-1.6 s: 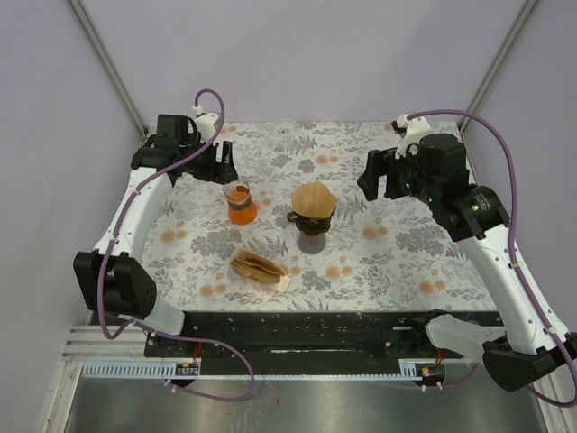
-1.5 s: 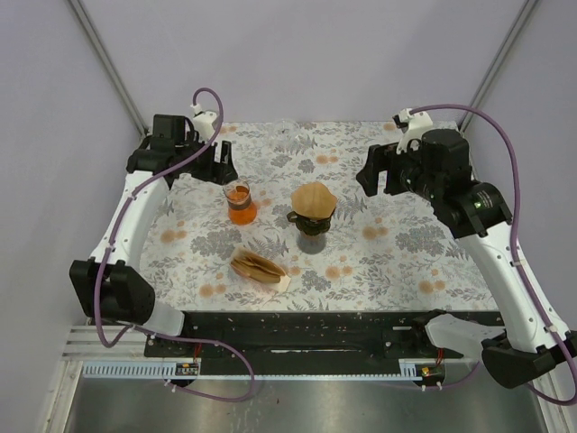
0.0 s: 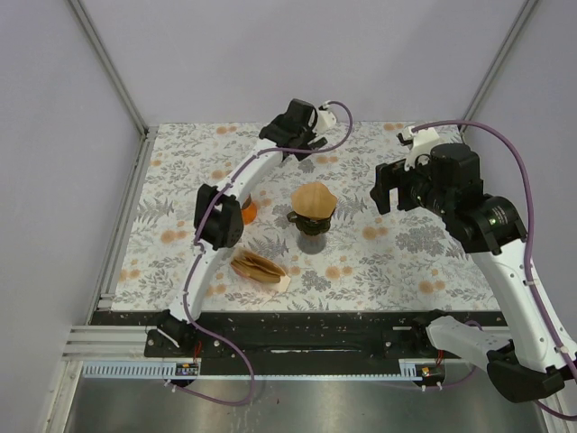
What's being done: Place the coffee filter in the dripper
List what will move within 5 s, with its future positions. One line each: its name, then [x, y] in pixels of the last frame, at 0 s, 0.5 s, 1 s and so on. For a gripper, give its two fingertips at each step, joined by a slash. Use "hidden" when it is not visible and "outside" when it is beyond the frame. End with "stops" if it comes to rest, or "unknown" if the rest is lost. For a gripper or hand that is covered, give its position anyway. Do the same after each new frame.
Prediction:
clear glass dripper: hidden hidden hidden hidden hidden hidden [233, 170] [234, 175] [237, 183] stops
robot's left gripper: [285, 125]/[301, 148] [281, 128]/[291, 152] [287, 127]/[294, 150] [282, 136]/[287, 151] [287, 147]/[287, 149] [266, 125]/[267, 127] [233, 150]/[234, 152] [233, 179]/[235, 182] [241, 183]/[243, 185] [237, 188]/[239, 190] [236, 187]/[238, 189]
robot's right gripper: [372, 192]/[404, 181] [384, 188]/[419, 178] [390, 185]/[425, 174] [387, 185]/[423, 173] [386, 184]/[421, 172] [376, 180]/[409, 169] [360, 190]/[390, 175] [345, 184]/[372, 167] [356, 189]/[386, 171] [357, 197]/[386, 179] [361, 199]/[390, 182]

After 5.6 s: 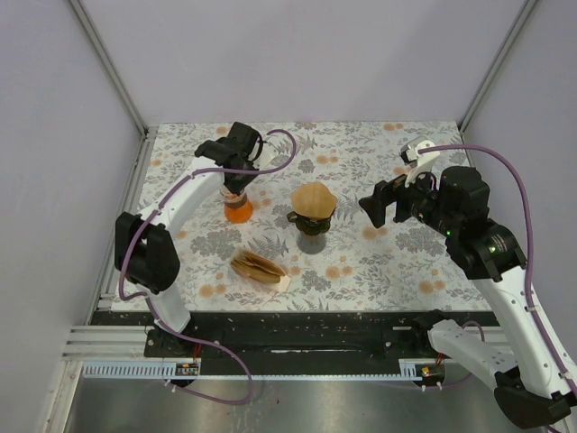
robot's left gripper: [233, 187]/[235, 189] [229, 185]/[239, 195] [231, 171]/[247, 188] [207, 169]/[228, 182] [198, 172]/[220, 182] stops
robot's right gripper: [360, 200]/[390, 183] [360, 200]/[390, 183] [359, 199]/[385, 184] [297, 221]/[311, 201] [261, 251]/[266, 239] [264, 261]/[268, 252] [264, 261]/[267, 254] [263, 258]/[263, 258] [262, 257]/[262, 257] [255, 262]/[255, 262] [253, 263]/[255, 259]

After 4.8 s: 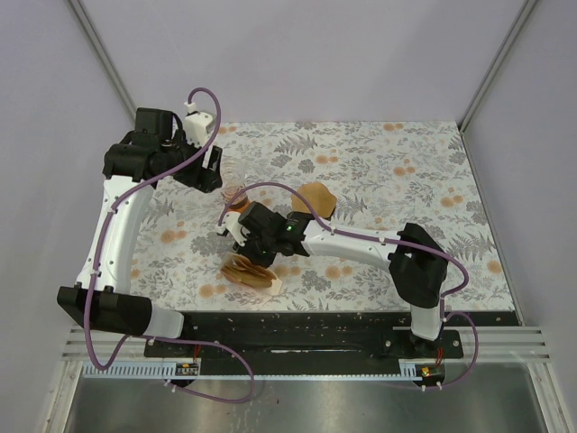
brown paper coffee filter: [253, 268] [253, 268] [253, 268] [253, 267] [253, 263] [255, 233] [258, 219] [257, 247] stops
robot's left gripper: [200, 173]/[221, 183] [200, 173]/[222, 183] [201, 173]/[222, 184] [201, 173]/[222, 184] [201, 173]/[222, 184] [191, 141]/[218, 156] [205, 131]/[233, 150] [205, 148]/[232, 166] [218, 197]/[229, 220] [239, 244]/[239, 264] [242, 244]/[243, 262]
robot's right gripper: [254, 263]/[255, 259] [252, 264]/[254, 261] [252, 262]/[252, 262] [252, 260]/[252, 260] [257, 260]/[257, 260] [251, 225]/[251, 225] [264, 165]/[264, 165] [254, 177]/[254, 177] [261, 228]/[272, 210] [301, 224]/[320, 201] [309, 227]/[328, 204]

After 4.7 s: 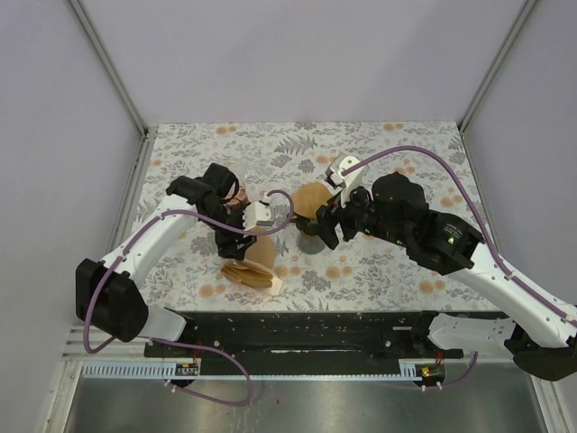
orange box of paper filters: [251, 274] [249, 257] [248, 240] [233, 223] [195, 205] [169, 205] [169, 217] stops
robot's left gripper: [243, 241]/[244, 259] [241, 248]/[242, 256] [235, 249]/[235, 249] [212, 179]/[212, 179] [149, 161]/[149, 161] [152, 212]/[152, 212] [153, 218]/[154, 218] [143, 212]/[158, 211] [138, 189]/[161, 190] [224, 181]/[238, 203] [258, 216]/[261, 240]
robot's right gripper: [308, 224]/[328, 201] [309, 227]/[328, 205] [309, 229]/[328, 206] [307, 230]/[325, 207] [306, 232]/[324, 209] [305, 236]/[322, 212] [304, 237]/[321, 213] [304, 237]/[321, 213] [303, 239]/[321, 215] [309, 232]/[329, 209] [314, 231]/[335, 207]

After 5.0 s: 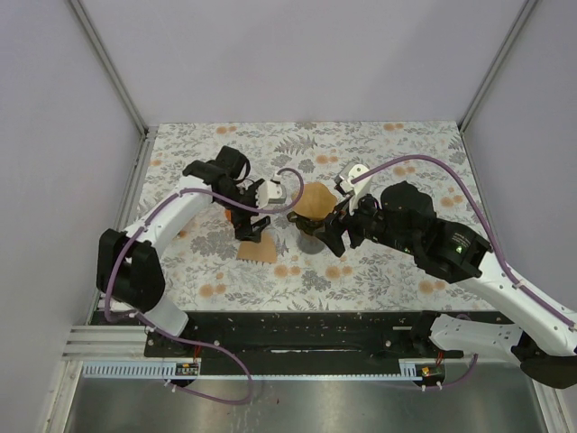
robot's left gripper: [258, 216]/[261, 241] [269, 216]/[266, 240] [268, 212]/[265, 236] [269, 221]/[265, 241] [269, 221]/[264, 241] [271, 212]/[266, 234] [259, 200]/[259, 225] [186, 151]/[208, 173] [171, 156]/[197, 168] stops
robot's right gripper: [314, 231]/[334, 208] [314, 235]/[333, 211] [313, 235]/[333, 212] [312, 237]/[331, 213] [312, 237]/[331, 213] [311, 239]/[329, 214] [292, 230]/[311, 208] [255, 233]/[276, 208] [239, 250]/[259, 229] [252, 249]/[274, 232] [260, 246]/[265, 242]

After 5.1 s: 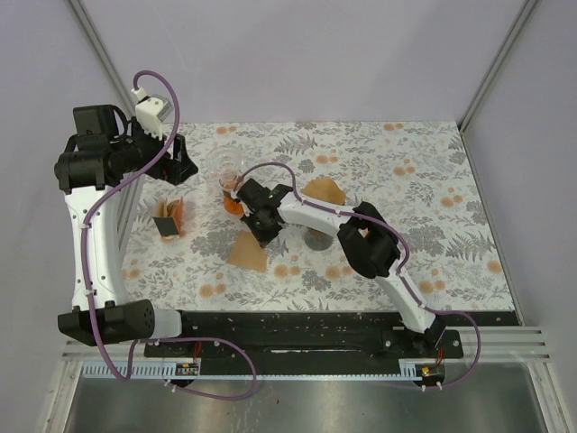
brown paper coffee filter: [248, 252] [249, 255] [248, 255] [244, 257] [241, 259] [241, 260] [240, 260] [235, 260] [231, 260] stops
robot's left gripper: [171, 156]/[197, 168] [171, 156]/[197, 168] [172, 156]/[197, 168] [172, 156]/[197, 168] [172, 156]/[197, 168] [174, 156]/[199, 168] [181, 190]/[202, 207] [184, 236]/[198, 253] [189, 244]/[197, 260] [192, 247]/[199, 261] [192, 250]/[199, 262]
robot's right gripper: [263, 246]/[263, 246] [264, 250]/[265, 249] [252, 248]/[269, 238] [257, 249]/[257, 249] [258, 250]/[258, 250] [246, 256]/[266, 248] [239, 260]/[258, 256] [236, 259]/[250, 258] [239, 259]/[252, 258] [239, 259]/[252, 258] [236, 259]/[247, 258]

